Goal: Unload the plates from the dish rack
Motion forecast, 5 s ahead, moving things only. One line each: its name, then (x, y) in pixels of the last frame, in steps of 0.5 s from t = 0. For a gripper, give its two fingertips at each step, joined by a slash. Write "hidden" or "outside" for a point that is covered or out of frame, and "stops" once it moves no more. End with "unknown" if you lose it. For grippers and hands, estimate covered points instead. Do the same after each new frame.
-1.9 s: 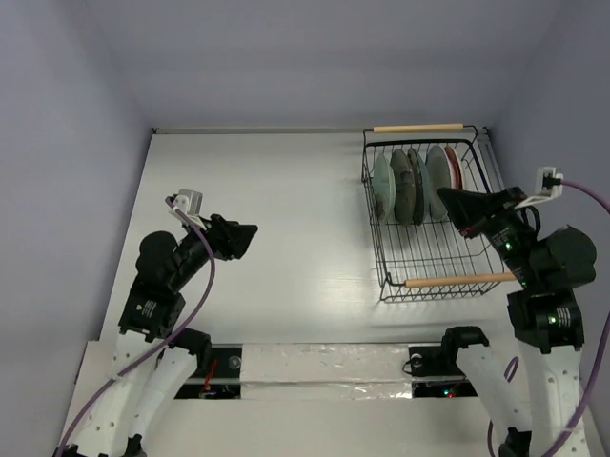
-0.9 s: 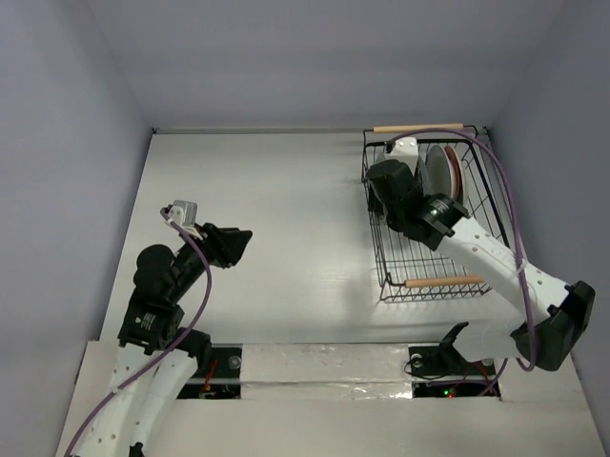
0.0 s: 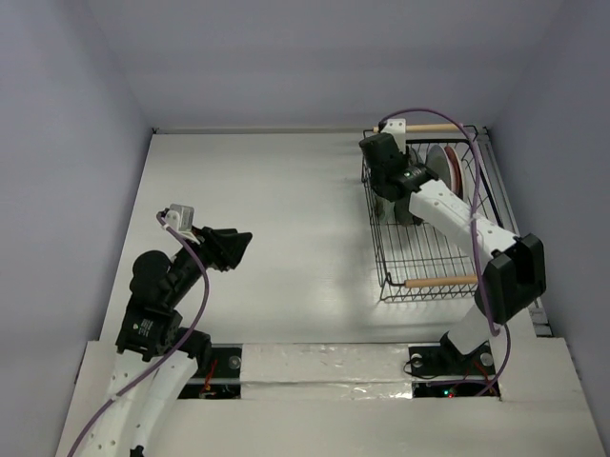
mint green flower plate: (383, 188) (383, 188) (383, 186) (373, 149) (287, 174) (242, 213) (230, 226) stops
grey reindeer plate: (402, 188) (402, 188) (402, 188) (390, 188) (387, 188) (387, 188) (387, 188) hidden hidden (390, 188) (393, 187)
blue floral rimmed plate: (418, 187) (418, 187) (415, 187) (408, 187) stops
left gripper: (251, 233)/(253, 236) (250, 233)/(252, 236) (250, 233)/(252, 236) (250, 233)/(252, 236) (241, 229)/(243, 232) (234, 229)/(236, 232) stops
right gripper: (376, 189)/(393, 186) (376, 189)/(393, 187) (382, 187)/(387, 187) (385, 160)/(390, 158) (312, 168)/(314, 170) (263, 205)/(265, 209) (246, 221)/(258, 226) (303, 173)/(309, 190) (367, 187)/(386, 183) (379, 190)/(398, 185) (389, 187)/(396, 186)

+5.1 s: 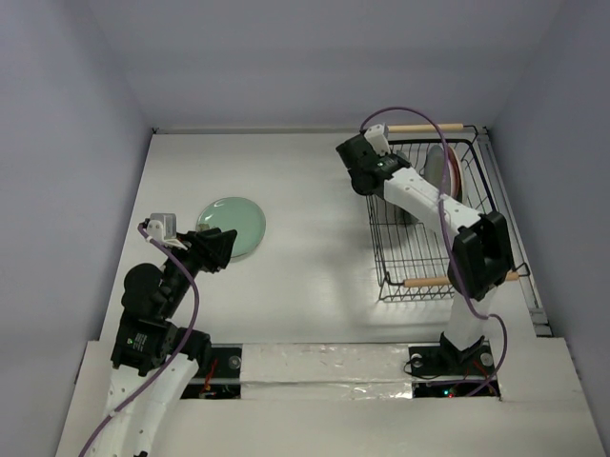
grey reindeer plate: (394, 187) hidden (359, 131) (275, 191) (239, 219) (230, 224) stops
blue floral rimmed plate: (406, 188) (408, 187) (408, 187) (408, 187) (408, 187) (408, 187) (408, 187) (408, 187) (408, 187) (405, 173) (401, 155)
right gripper: (391, 187)/(396, 186) (392, 159)/(396, 158) (381, 141)/(385, 144) (298, 191)/(301, 194) (261, 217)/(264, 219) (249, 219)/(255, 224) (251, 226)/(269, 231) (312, 195)/(325, 198) (386, 186)/(403, 182) (395, 180)/(409, 176) (399, 170)/(407, 168)

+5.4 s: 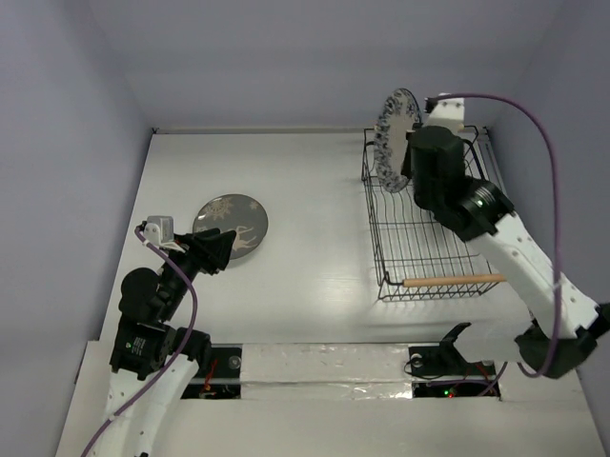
blue floral rimmed plate: (397, 140) (272, 193) (235, 221) (230, 225) stops
white plate with pale blue rim: hidden (438, 183) (438, 183) (438, 183) (438, 183) (438, 183) (438, 183) (438, 182) (437, 179) (418, 153) (338, 157)
right gripper: (401, 162)/(406, 161) (289, 194)/(292, 197) (255, 221)/(258, 223) (242, 223)/(259, 229) (257, 223)/(272, 226) (373, 190)/(387, 189) (410, 186)/(426, 185) (431, 186)/(444, 186) (433, 183)/(439, 183) (431, 168)/(435, 171) (361, 170)/(364, 173)

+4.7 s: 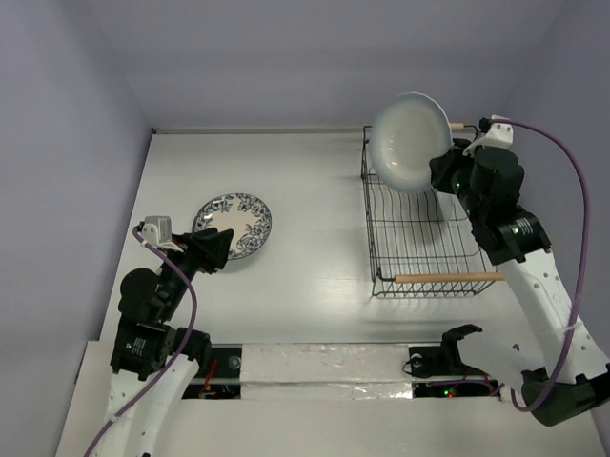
white plate with pale blue rim: (411, 143) (298, 178) (241, 219) (231, 223) stops
red plate with teal flower: (444, 185) (444, 185) (444, 185) (444, 185) (444, 185) hidden (444, 185) hidden (424, 147) (329, 165) (241, 214)
right gripper: (430, 163)/(433, 166) (322, 187)/(324, 189) (264, 221)/(266, 223) (260, 219)/(265, 224) (271, 208)/(280, 216) (398, 173)/(414, 177) (429, 186)/(447, 183) (429, 182)/(435, 181) (428, 170)/(433, 169) (350, 180)/(353, 183) (263, 220)/(266, 223)

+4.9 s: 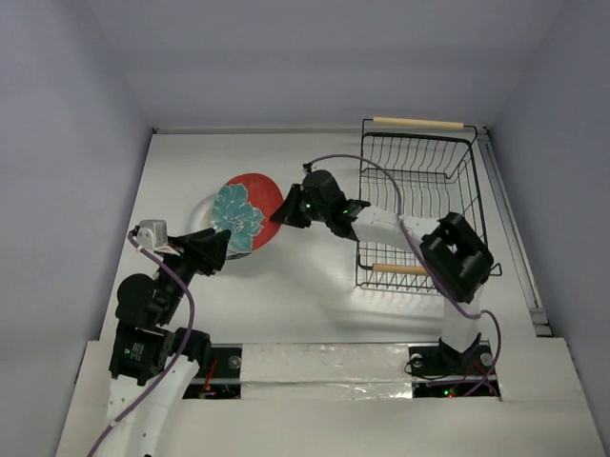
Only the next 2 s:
red plate with teal flower: (248, 212) (228, 216) stops
left gripper: (229, 229)/(231, 232) (230, 229)/(232, 232) (227, 229)/(232, 232) (209, 228)/(233, 230) (207, 228)/(235, 230)
right gripper: (270, 218)/(273, 221) (248, 223)/(254, 227) (242, 219)/(262, 230) (271, 215)/(280, 219) (370, 195)/(373, 192)

